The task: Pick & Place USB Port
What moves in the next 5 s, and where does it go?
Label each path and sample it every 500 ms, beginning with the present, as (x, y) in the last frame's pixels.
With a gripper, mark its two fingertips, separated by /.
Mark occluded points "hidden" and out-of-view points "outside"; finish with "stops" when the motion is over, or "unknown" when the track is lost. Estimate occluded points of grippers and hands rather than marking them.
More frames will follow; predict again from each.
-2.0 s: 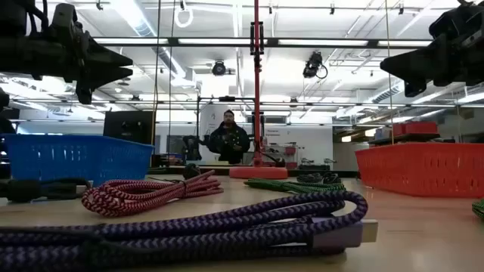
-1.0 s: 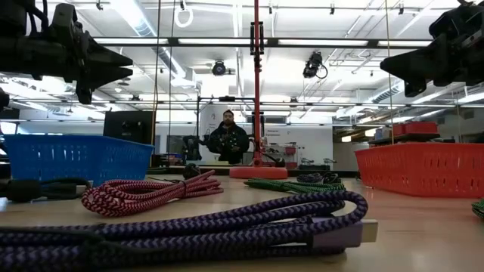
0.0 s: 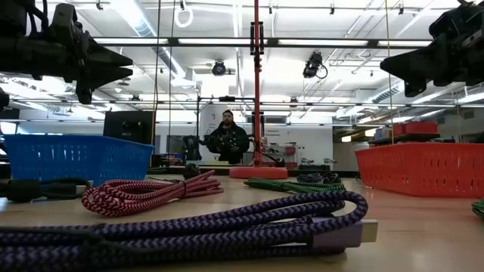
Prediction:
robot's right gripper: (383, 65)/(381, 68) (383, 65)/(381, 68) (381, 49)/(379, 52) (383, 20)/(384, 23) (369, 29)/(371, 26) (346, 81)/(349, 77) (349, 125)/(356, 126) (359, 147)/(367, 150) (362, 157)/(371, 161) (361, 165)/(370, 168) (359, 172)/(366, 173)

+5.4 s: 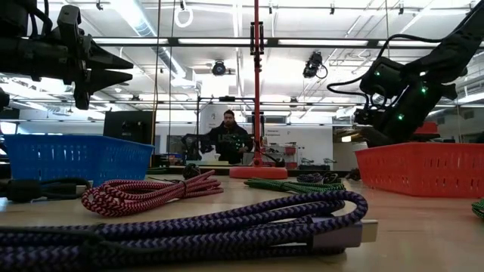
thin black cable: (355, 175) (332, 141) (333, 109) (387, 100) (427, 117) (441, 147) (448, 167) (445, 173) (442, 178) stops
robot's left gripper: (132, 79)/(133, 69) (132, 79)/(133, 69) (133, 83)/(134, 74) (135, 92)/(136, 84) (135, 91)/(136, 83) (135, 91)/(136, 82) (135, 91)/(136, 82) (134, 97)/(137, 88) (156, 101)/(161, 94) (183, 140)/(195, 129) (177, 165)/(193, 159)
robot's right gripper: (364, 174)/(364, 174) (338, 136)/(338, 136) (344, 95)/(344, 95) (414, 84)/(414, 84) (446, 78)/(446, 78) (451, 95)/(450, 96) (425, 95)/(421, 97) (364, 84)/(365, 82) (335, 74)/(336, 72) stops

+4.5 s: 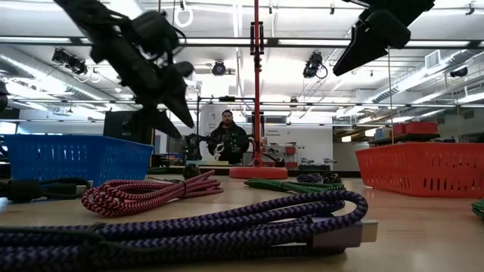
black cable with red strap: (191, 172) (191, 172) (191, 172) (204, 154) (225, 124) (247, 94) (247, 68) (242, 42) (237, 16) (263, 25) (298, 42)
robot's left gripper: (183, 140)/(195, 129) (177, 165)/(193, 159) (179, 166)/(197, 159) (183, 170)/(201, 163) (182, 186)/(188, 184) (244, 115)/(247, 114) (251, 34)/(253, 32) (252, 8)/(254, 5) (249, 12)/(251, 9) (241, 25)/(246, 19) (221, 27)/(226, 22)
robot's right gripper: (336, 74)/(335, 71) (337, 75)/(335, 71) (337, 75)/(334, 71) (337, 75)/(334, 71) (338, 76)/(335, 72) (334, 74)/(333, 71) (281, 16)/(283, 22) outside outside (254, 4)/(254, 4) (290, 29)/(290, 30)

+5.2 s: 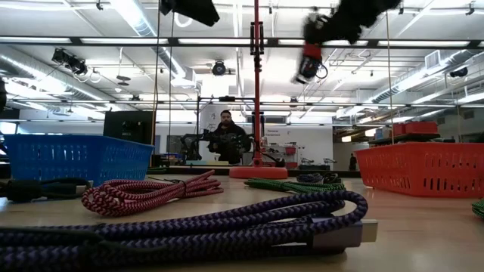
black cable with red strap: (312, 49) (399, 71) (441, 114) (450, 145) (451, 167) stops
robot's right gripper: (317, 41)/(317, 42) (409, 60)/(408, 61) (439, 105)/(439, 106) (443, 130)/(442, 132) (422, 125)/(421, 131) (368, 93)/(372, 98) (317, 103)/(323, 109) (310, 148)/(317, 151) (314, 169)/(322, 171) (317, 173)/(325, 174) (311, 181)/(320, 182)

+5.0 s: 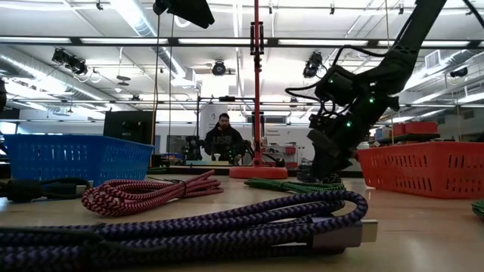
purple braided cable: (318, 179) (321, 170) (325, 127) (325, 61) (329, 11) (326, 0) (321, 0) (319, 1) (293, 10) (208, 38) (120, 46)
robot's left gripper: (208, 27)/(213, 22) (206, 29)/(211, 25) (206, 28)/(212, 24) (258, 10)/(263, 2) outside outside outside outside outside (211, 33)/(211, 32) (115, 28)/(116, 28)
robot's right gripper: (311, 181)/(320, 182) (311, 180)/(311, 180) (309, 125)/(309, 125) (304, 25)/(304, 25) outside outside outside outside outside outside (321, 10)/(322, 12)

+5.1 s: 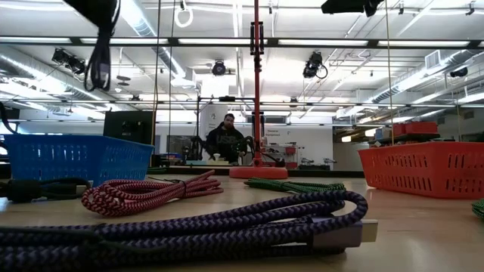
purple braided cable: (102, 47) (81, 67) (88, 99) (96, 116) (105, 125) (115, 133) (113, 134) (98, 160) (95, 166) stops
robot's left gripper: (107, 33)/(109, 32) (93, 58)/(95, 57) (108, 100)/(109, 100) (110, 117)/(111, 116) (113, 133)/(114, 133) (127, 129)/(129, 128) (118, 131)/(122, 129) (112, 136)/(120, 133) (111, 138)/(125, 133) (109, 111)/(120, 113) (120, 125)/(130, 126)
robot's right gripper: (321, 10)/(322, 12) (324, 18)/(325, 20) (326, 22)/(326, 24) (326, 23)/(327, 25) (327, 24)/(327, 25) (323, 30)/(323, 31) stops

